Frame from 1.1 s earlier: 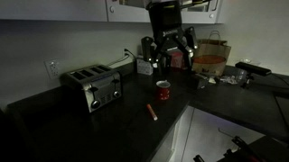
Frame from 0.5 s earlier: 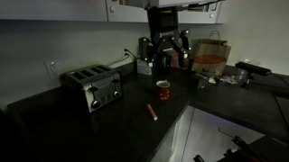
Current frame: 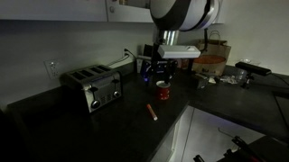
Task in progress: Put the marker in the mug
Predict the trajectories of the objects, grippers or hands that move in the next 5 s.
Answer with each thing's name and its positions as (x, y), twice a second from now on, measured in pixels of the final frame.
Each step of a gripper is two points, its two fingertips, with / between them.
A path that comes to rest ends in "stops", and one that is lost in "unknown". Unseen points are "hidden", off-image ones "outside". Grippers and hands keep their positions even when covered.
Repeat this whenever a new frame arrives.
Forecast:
orange marker: (152, 112) (152, 112) (152, 112) (152, 112) (150, 111) (148, 105) (148, 90) (147, 86) (145, 82) (145, 73) (149, 70)
gripper: (165, 84)/(148, 86) (163, 99)/(148, 101) (158, 104)/(145, 106) (154, 106)/(145, 108) (147, 107)/(145, 108) (144, 100)/(141, 101) (144, 84)/(142, 84) (144, 80)/(142, 80) (143, 78)/(140, 79) (142, 66)/(141, 66) (145, 60)/(143, 61)

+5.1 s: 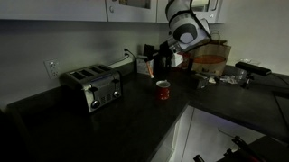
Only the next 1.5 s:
orange marker: (150, 69) (158, 71) (161, 78) (160, 80)
gripper: (146, 61)/(145, 61) (156, 61)/(155, 62) (157, 69)/(155, 70) (157, 71)/(155, 72)

